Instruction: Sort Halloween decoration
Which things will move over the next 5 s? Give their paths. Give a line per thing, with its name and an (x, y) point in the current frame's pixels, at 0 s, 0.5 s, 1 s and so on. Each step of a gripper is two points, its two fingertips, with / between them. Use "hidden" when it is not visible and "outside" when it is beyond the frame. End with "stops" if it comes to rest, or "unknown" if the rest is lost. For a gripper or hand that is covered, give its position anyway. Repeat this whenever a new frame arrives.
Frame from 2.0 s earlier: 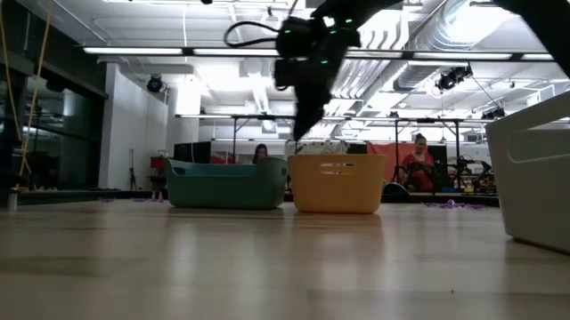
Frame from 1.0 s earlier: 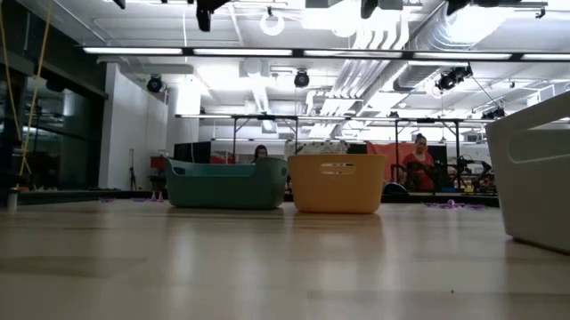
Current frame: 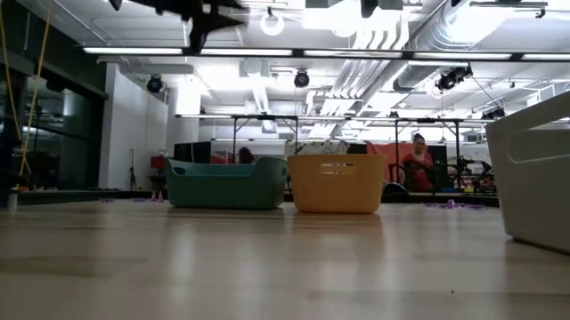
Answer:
small purple Halloween decoration: (160, 197) (160, 197) (160, 197) (160, 197) (160, 197) (160, 197) (160, 197) (160, 197) (160, 197) (159, 192) (187, 130)
robot's left gripper: (248, 23)/(249, 13) (167, 121)/(173, 120) (161, 157)/(161, 156) (161, 178)/(158, 177) (159, 183)/(156, 182) (164, 186)/(167, 186) (154, 189)/(160, 191) (157, 194)/(163, 195) (158, 194)/(161, 195) (155, 192)/(155, 192) (183, 139)/(183, 139)
robot's right gripper: outside outside outside outside outside/(328, 1) stops

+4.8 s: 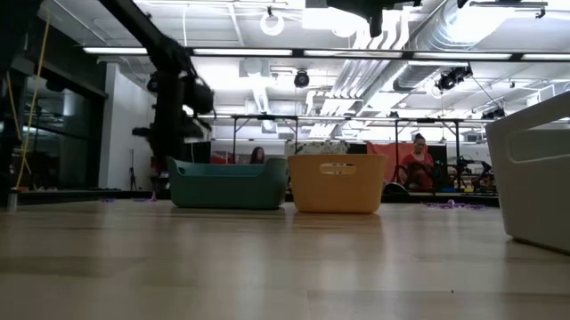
small purple Halloween decoration: (159, 174) (228, 64) hidden hidden (227, 123) hidden hidden hidden hidden hidden hidden
robot's left gripper: (162, 169)/(162, 169) (231, 66)/(231, 66) outside outside (241, 72)/(241, 72) (220, 164)/(220, 164) (212, 181)/(213, 181) (226, 132)/(231, 130) outside outside outside
robot's right gripper: outside/(328, 2) outside/(329, 5) outside stops

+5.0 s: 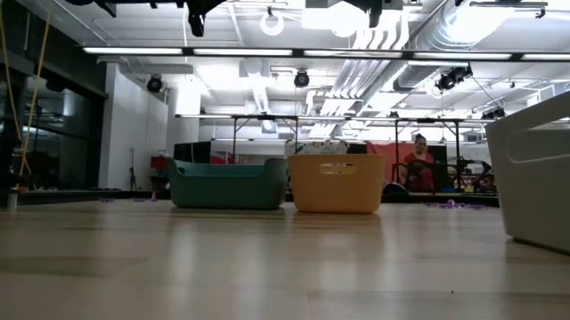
small purple Halloween decoration: (451, 204) (451, 204) (451, 204) (451, 204) (451, 204) (450, 204) (448, 204) (445, 196) (418, 123) (384, 34) hidden
robot's left gripper: outside outside outside outside outside outside outside (240, 5)/outside (238, 10)/outside (239, 6)/outside (240, 2)/outside
robot's right gripper: outside (339, 35)/(347, 43) (422, 152)/(435, 150) (434, 182)/(450, 183) (445, 194)/(461, 197) (449, 200)/(459, 202) (447, 205)/(455, 206) (441, 199)/(441, 199) (423, 146)/(423, 146) (378, 5)/(378, 5) outside

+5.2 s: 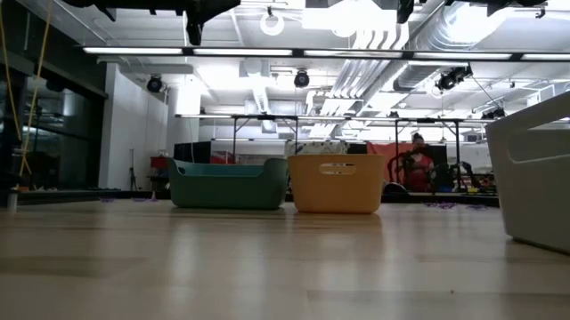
small purple Halloween decoration: hidden hidden hidden hidden hidden (202, 169) (7, 244) hidden hidden hidden hidden
robot's left gripper: (240, 2)/outside outside outside outside outside (293, 13)/(293, 13) (223, 41)/(223, 41) (208, 43)/(208, 43) (152, 67)/(152, 67) (108, 22)/(108, 22) outside
robot's right gripper: outside outside outside outside outside outside (303, 6)/(303, 6) (303, 8)/(303, 8) (306, 7)/(306, 7) (405, 59)/(405, 59) (451, 83)/(451, 83)

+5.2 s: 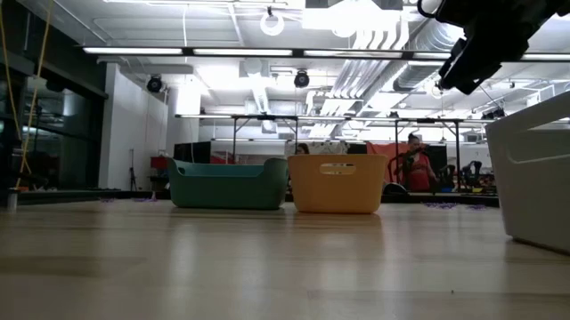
small purple Halloween decoration: hidden hidden hidden (12, 78) hidden hidden hidden hidden (213, 142) hidden hidden
robot's left gripper: outside outside outside outside outside outside outside outside (216, 119)/(216, 119) (219, 162)/(219, 162) (208, 126)/(216, 123)
robot's right gripper: (448, 82)/(448, 82) (448, 87)/(448, 87) (449, 88)/(449, 88) (449, 88)/(449, 88) (436, 73)/(436, 73) outside outside outside outside (342, 13)/(342, 13) (342, 15)/(342, 15)

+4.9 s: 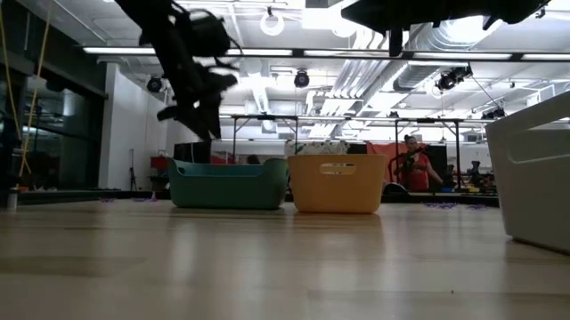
small purple Halloween decoration: (153, 197) (153, 197) (153, 197) (152, 197) (151, 197) (151, 197) (151, 197) (153, 197) (155, 197) (163, 182) (175, 157)
robot's left gripper: (210, 143)/(217, 140) (165, 146)/(174, 146) (153, 191)/(164, 190) (150, 184)/(161, 183) (149, 184)/(160, 183) (146, 192)/(157, 192) (146, 196)/(158, 196) (148, 196)/(156, 196) (151, 196)/(154, 196) (154, 195)/(154, 195) (175, 164)/(175, 164)
robot's right gripper: (342, 14)/(342, 14) (342, 24)/(342, 24) (343, 36)/(343, 36) (343, 39)/(343, 39) (344, 43)/(344, 43) (344, 45)/(344, 45) (345, 45)/(345, 45) (345, 46)/(345, 46) (346, 51)/(346, 51) stops

